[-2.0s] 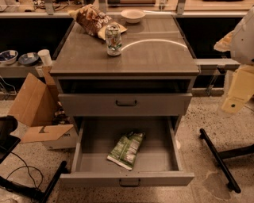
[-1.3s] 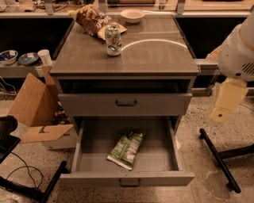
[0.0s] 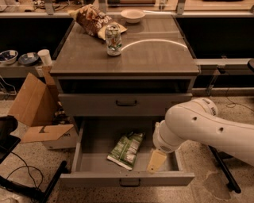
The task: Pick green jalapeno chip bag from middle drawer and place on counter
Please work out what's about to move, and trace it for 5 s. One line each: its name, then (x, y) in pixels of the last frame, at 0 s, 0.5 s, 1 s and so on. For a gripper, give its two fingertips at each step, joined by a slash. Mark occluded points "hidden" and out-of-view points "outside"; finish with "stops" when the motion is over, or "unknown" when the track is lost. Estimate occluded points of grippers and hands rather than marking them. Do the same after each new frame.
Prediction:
green jalapeno chip bag: (127, 150) (127, 150) (127, 150) (127, 150) (127, 150) (126, 152) (120, 155) (118, 155) (120, 154) (123, 152) (127, 150)
robot gripper with yellow fingers: (150, 172)/(156, 126) (145, 170)/(152, 126) (135, 164)/(142, 125) (132, 161)/(139, 126) (128, 161)/(136, 129) (125, 158)/(133, 134) (125, 153)/(129, 146) (126, 151)/(128, 146) (128, 148)/(129, 145) (131, 145)/(132, 142) (134, 142)/(135, 139)

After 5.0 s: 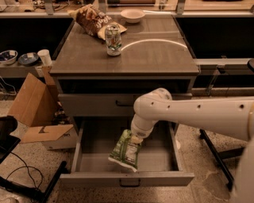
green jalapeno chip bag: (127, 150) (135, 137) (142, 115) (144, 101) (149, 93) (157, 77) (170, 50) (168, 40) (168, 43) (169, 54) (169, 58)
robot gripper with yellow fingers: (134, 142)/(135, 139) (144, 127)/(145, 123) (151, 103)/(152, 99) (152, 90)/(154, 86) (157, 80)/(158, 77) (165, 63)/(166, 59) (179, 36)/(180, 33) (176, 27)/(177, 24) (174, 26)/(176, 20) (172, 30)/(175, 17) (176, 28)/(178, 14)

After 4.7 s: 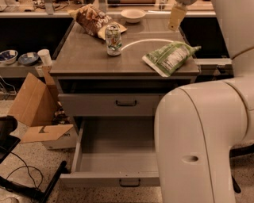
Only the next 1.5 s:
robot gripper with yellow fingers: (172, 31)/(175, 16) (178, 26)/(180, 13) (183, 21)/(185, 10) (187, 18)/(188, 8)

